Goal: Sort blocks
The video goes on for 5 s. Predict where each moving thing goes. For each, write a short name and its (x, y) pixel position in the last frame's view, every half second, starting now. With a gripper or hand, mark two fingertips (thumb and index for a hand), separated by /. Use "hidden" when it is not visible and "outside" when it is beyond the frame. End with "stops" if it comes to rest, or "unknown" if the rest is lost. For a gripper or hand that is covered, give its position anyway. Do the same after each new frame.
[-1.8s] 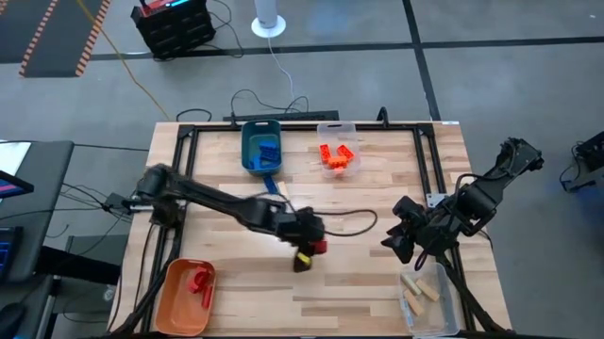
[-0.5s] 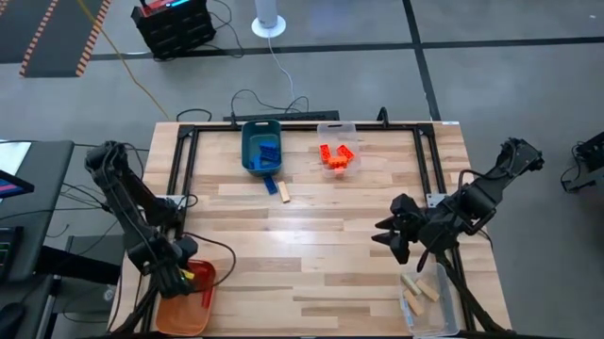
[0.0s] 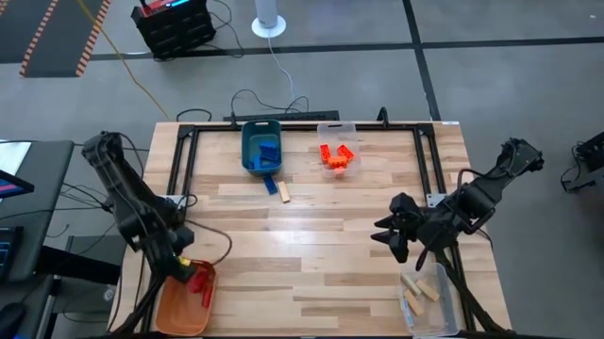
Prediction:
blue block: (270, 185) (270, 185) (270, 185) hidden hidden hidden hidden (267, 151) (265, 151) (260, 145) (259, 144)
robot's left gripper: (174, 269)/(185, 278) (235, 224)/(242, 233) (262, 202)/(260, 214) (275, 181)/(269, 192) (275, 178)/(267, 188) (272, 182)/(264, 189) (289, 190)/(284, 196) (267, 135)/(270, 140) (259, 141)/(267, 151) (292, 186)/(282, 200) (290, 190)/(280, 202)
robot's right gripper: (371, 237)/(375, 226) (365, 223)/(370, 214) (364, 222)/(370, 214) (352, 229)/(359, 221) (348, 231)/(355, 223) (346, 231)/(352, 223) (344, 226)/(351, 218) (344, 230)/(350, 221) (343, 229)/(349, 221) (344, 232)/(350, 223) (345, 235)/(350, 226)

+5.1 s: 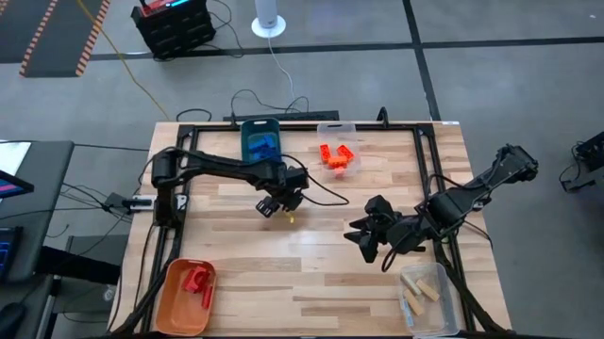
plain wooden block: hidden hidden hidden (357, 162) (359, 166) (360, 169) (377, 201) (405, 252) (413, 276) (408, 280) (408, 280)
robot's left gripper: (290, 191)/(280, 203) (285, 195)/(279, 201) (304, 188)/(302, 193) (352, 150)/(353, 156) (361, 160)/(362, 167) (361, 164)/(362, 171) (355, 159)/(361, 176) (317, 184)/(322, 203) (297, 212)/(301, 228) (267, 208)/(270, 218) (250, 193)/(252, 202)
robot's right gripper: (345, 236)/(350, 226) (344, 236)/(350, 227) (376, 245)/(377, 234) (372, 210)/(377, 195) (351, 182)/(359, 165) (350, 179)/(356, 166) (357, 177)/(358, 175) (406, 255)/(406, 253) (425, 295)/(426, 294) (416, 294)/(422, 288) (401, 230)/(401, 227)

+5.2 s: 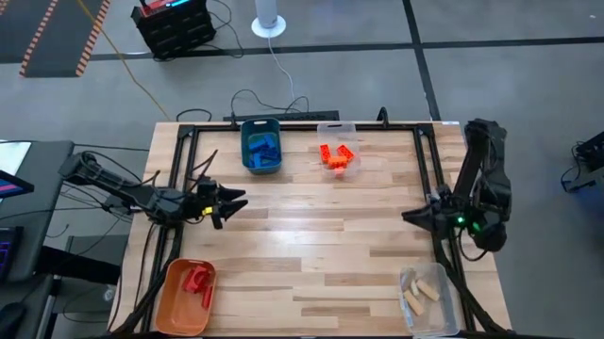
robot's left gripper: (246, 192)/(248, 201) (238, 188)/(240, 196) (242, 203)/(243, 207) (240, 210)/(241, 213) stops
robot's right gripper: (404, 218)/(403, 215) (406, 194)/(406, 191) (409, 177)/(409, 174) (412, 167)/(411, 166) (410, 175)/(409, 174) (410, 184)/(408, 182) (424, 230)/(421, 227) (506, 239)/(497, 236) (476, 274)/(468, 271) (461, 287)/(455, 283) (416, 267)/(412, 261)

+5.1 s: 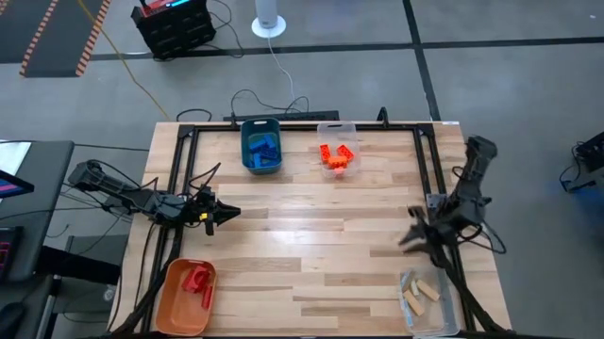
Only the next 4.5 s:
human hand: outside outside outside outside outside outside (2, 301)/(16, 295) (5, 306)/(21, 307) (3, 310)/(18, 310) (2, 314)/(16, 312)
robot's right gripper: (404, 256)/(402, 250) (379, 204)/(380, 198) (383, 169)/(386, 164) stops

